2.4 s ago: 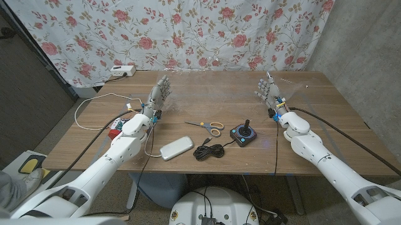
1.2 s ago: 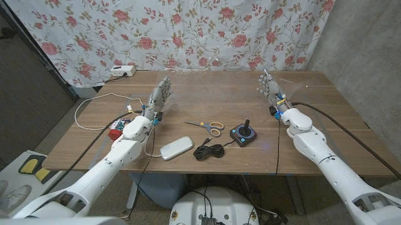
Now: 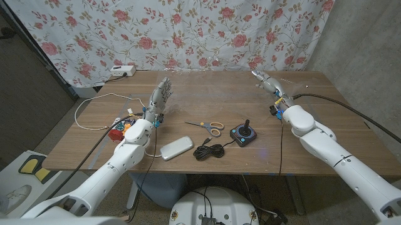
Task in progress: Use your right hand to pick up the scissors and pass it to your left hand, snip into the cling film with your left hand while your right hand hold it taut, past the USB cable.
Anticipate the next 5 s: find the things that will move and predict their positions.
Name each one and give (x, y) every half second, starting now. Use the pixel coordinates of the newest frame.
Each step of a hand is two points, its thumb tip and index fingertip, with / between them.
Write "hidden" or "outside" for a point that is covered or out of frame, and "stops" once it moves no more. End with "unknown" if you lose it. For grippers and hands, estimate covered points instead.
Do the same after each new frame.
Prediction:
right robot hand: (253, 72)/(254, 71) (247, 74)/(253, 71) (243, 76)/(250, 72) (237, 78)/(245, 71) (231, 81)/(238, 71) (227, 84)/(233, 72) (222, 88)/(228, 73) (218, 91)/(224, 75) (214, 94)/(221, 76) (211, 97)/(217, 79) (207, 100)/(213, 81)

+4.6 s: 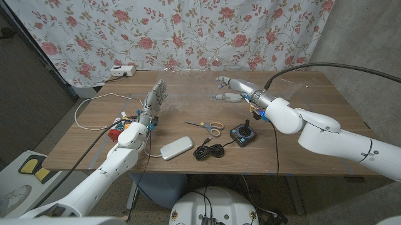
right robot hand: (211, 97)/(216, 79) (206, 101)/(212, 82) (204, 103)/(210, 84) (202, 106)/(208, 85) (200, 108)/(206, 87) (199, 111)/(205, 89) (199, 113)/(204, 92) (200, 116)/(203, 94) (203, 117)/(202, 95) (202, 120)/(202, 97) (202, 121)/(201, 98)

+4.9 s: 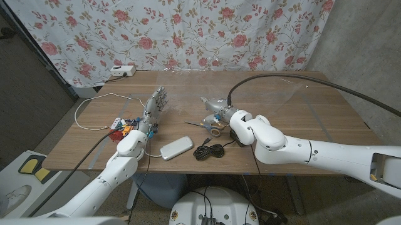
right robot hand: (202, 121)/(201, 98) (201, 122)/(202, 99) (201, 123)/(202, 101) (201, 124)/(202, 102) (201, 124)/(201, 103) (201, 124)/(200, 104) (201, 126)/(199, 106) stops

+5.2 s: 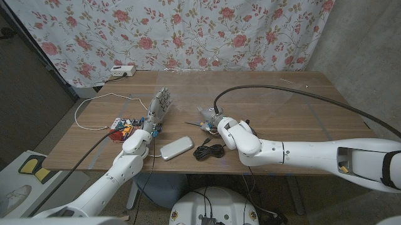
grey and yellow scissors: (209, 128) (208, 128) (207, 129) (206, 129) (207, 129) (207, 124) (207, 117) (207, 110) (208, 102) (209, 96) (211, 89)
left robot hand: (164, 88)/(167, 89) (164, 89)/(168, 89) (165, 89)/(168, 90) (165, 89)/(169, 90) (165, 89)/(169, 90) (165, 89)/(169, 90) (166, 89)/(169, 90) (166, 89)/(170, 90) (168, 87)/(171, 88) (170, 86)/(173, 87) (175, 83)/(177, 85)
right robot hand: (201, 127)/(197, 108) (200, 127)/(197, 108) (200, 128)/(196, 109) (201, 128)/(196, 110) (201, 128)/(196, 110) (201, 123)/(196, 103) (202, 115)/(198, 94) (203, 108)/(203, 86) (203, 101)/(204, 77) (204, 93)/(207, 71) (206, 85)/(213, 63)

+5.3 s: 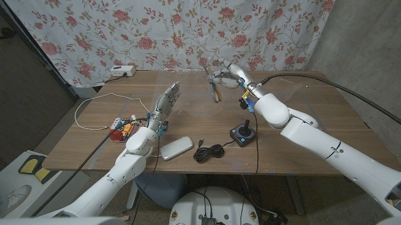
grey and yellow scissors: (212, 85) (213, 80) (214, 76) (213, 74) (213, 72) (212, 73) (211, 74) stops
left robot hand: (177, 82)/(179, 84) (182, 80)/(181, 84) (187, 80)/(185, 85) (192, 81)/(189, 86) (197, 83)/(194, 86) (204, 84)/(199, 84) (209, 86)/(206, 84) (211, 87)/(207, 86) (210, 88)/(206, 86) stops
right robot hand: (208, 80)/(216, 59) (210, 75)/(216, 55) (211, 72)/(216, 53) (211, 70)/(217, 51) (211, 68)/(217, 49) (209, 69)/(216, 50) (208, 69)/(214, 50) (208, 69)/(214, 51) stops

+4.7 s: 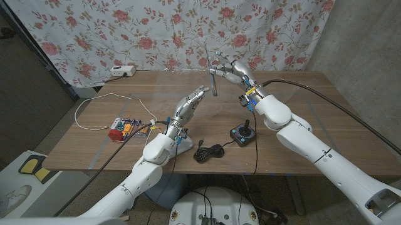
robot's right hand: (210, 71) (209, 72) (209, 73) (209, 73) (208, 74) (207, 73) (207, 74) (205, 75) stops

